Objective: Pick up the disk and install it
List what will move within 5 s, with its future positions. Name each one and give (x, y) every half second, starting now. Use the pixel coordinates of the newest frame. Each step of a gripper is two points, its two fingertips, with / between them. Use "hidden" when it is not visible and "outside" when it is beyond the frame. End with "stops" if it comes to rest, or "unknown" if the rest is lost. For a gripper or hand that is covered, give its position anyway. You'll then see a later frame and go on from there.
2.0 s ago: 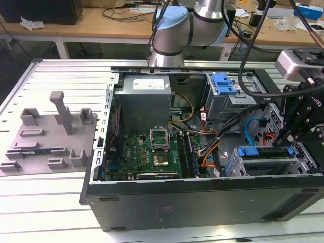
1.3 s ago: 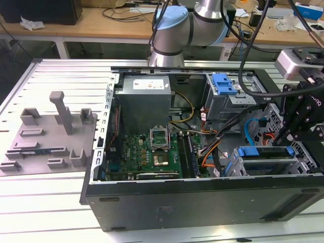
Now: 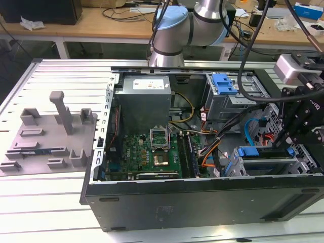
gripper: (281, 144)/(282, 146) (280, 144)/(282, 147) (279, 145)/(281, 148) (278, 147)/(280, 149) (277, 146)/(280, 152) (279, 140)/(284, 149) (283, 133)/(287, 141) (284, 131)/(289, 140) (284, 131)/(289, 140) (284, 131)/(289, 140) (282, 129)/(287, 136)

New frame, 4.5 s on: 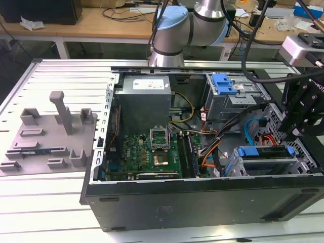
gripper: (284, 131)/(289, 140) (282, 129)/(287, 136) (283, 127)/(289, 134) (279, 120)/(285, 126) (276, 117)/(282, 122) (275, 116)/(282, 120) (278, 116)/(285, 121) (275, 116)/(281, 120) (265, 116)/(272, 120) (262, 117)/(268, 122) (261, 118)/(266, 122)

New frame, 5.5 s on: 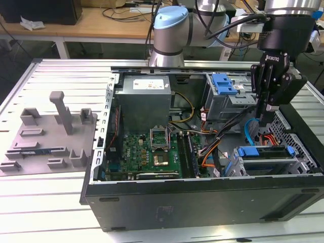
gripper: (261, 118)/(266, 122) (261, 118)/(266, 122) (261, 119)/(266, 123) (261, 119)/(267, 123) (261, 120)/(266, 124) (262, 121)/(265, 123) (263, 121)/(264, 122) (263, 121)/(264, 122) (263, 121)/(264, 122) (263, 122)/(264, 123) (264, 126)/(266, 127)

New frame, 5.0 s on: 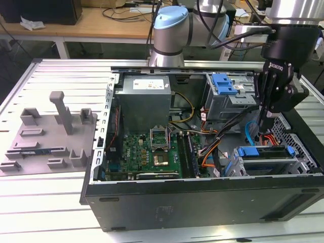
gripper: (264, 126)/(266, 127) (264, 128)/(266, 130) (266, 132)/(267, 134) (268, 135)/(269, 137) (270, 137)/(271, 140) (270, 137)/(271, 140) (270, 138)/(272, 140) (271, 139)/(272, 142) stops

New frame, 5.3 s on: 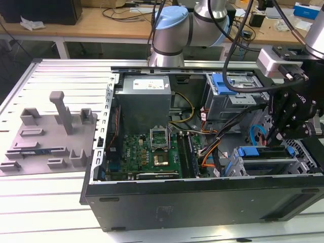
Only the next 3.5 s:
gripper: (272, 141)/(273, 144) (272, 142)/(273, 145) (272, 143)/(274, 145) (272, 144)/(273, 146) (271, 145)/(273, 147) (271, 146)/(272, 148) stops

